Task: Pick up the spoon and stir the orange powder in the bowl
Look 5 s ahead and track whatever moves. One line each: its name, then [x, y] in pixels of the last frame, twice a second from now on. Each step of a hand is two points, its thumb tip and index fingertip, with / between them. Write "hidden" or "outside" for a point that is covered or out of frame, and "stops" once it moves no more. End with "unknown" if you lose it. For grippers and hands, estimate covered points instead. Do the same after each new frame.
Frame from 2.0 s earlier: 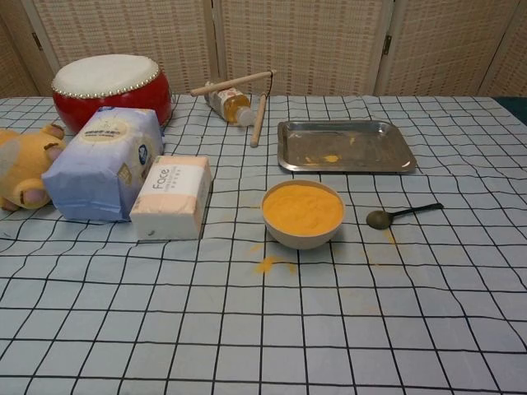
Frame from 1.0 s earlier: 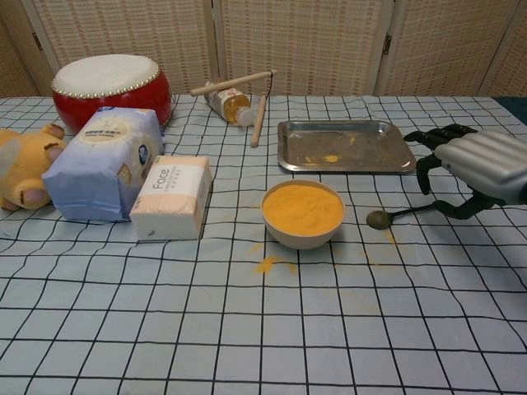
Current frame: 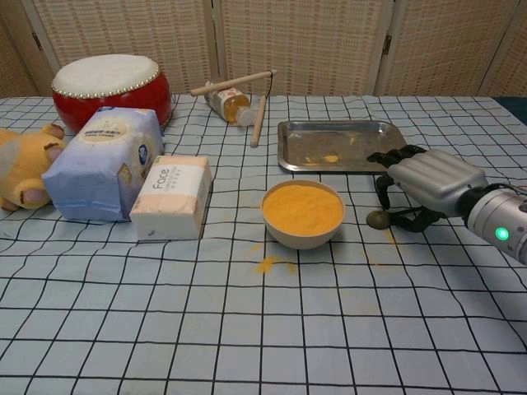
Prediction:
dark long-handled spoon: [401, 213] [398, 206] [394, 186] [333, 181] [314, 195] stops
five-fingered robot hand: [391, 217]/[386, 207] [391, 212]/[389, 206] [386, 193]/[385, 187] [326, 188]/[325, 182] [317, 193]/[301, 172] [365, 172]/[355, 157] [357, 185]/[348, 170] [355, 187]/[350, 179] [355, 187]/[352, 179] [353, 187]/[352, 181] [350, 186]/[352, 181]

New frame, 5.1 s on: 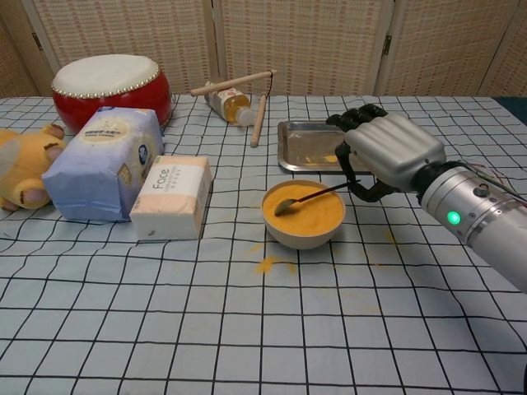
dark long-handled spoon: [314, 195] [317, 182] [325, 178] [332, 191] [328, 185] [323, 186] [331, 185] [342, 196] [333, 196] [327, 191] [334, 201]
five-fingered robot hand: [350, 186]/[352, 181] [357, 171]/[359, 166] [365, 168]/[366, 162] [374, 180]/[375, 174] [370, 175]/[371, 169] [363, 178]/[365, 172] [373, 176]/[375, 171] [384, 187]/[386, 181] [373, 186]/[375, 181] [367, 181]/[369, 175] [373, 191]/[375, 186]

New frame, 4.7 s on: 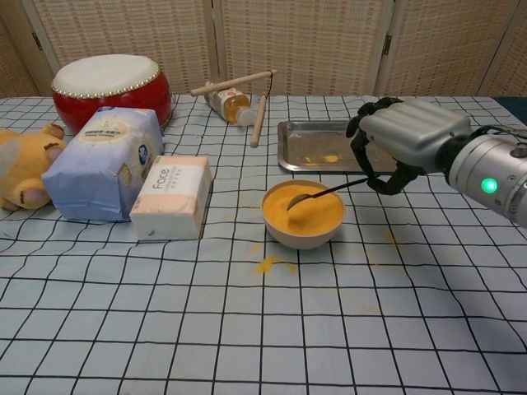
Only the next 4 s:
dark long-handled spoon: [329, 191] [338, 208] [319, 188] [318, 188] [320, 191] [339, 194] [335, 161] [344, 133] [334, 149]
five-fingered robot hand: [369, 182]/[371, 176] [375, 197]/[377, 193] [360, 179]/[361, 174] [358, 181]/[360, 176] [360, 186]/[361, 181] [380, 185]/[383, 180] [376, 160]/[378, 154] [381, 136]/[383, 131] [377, 124]/[366, 89]

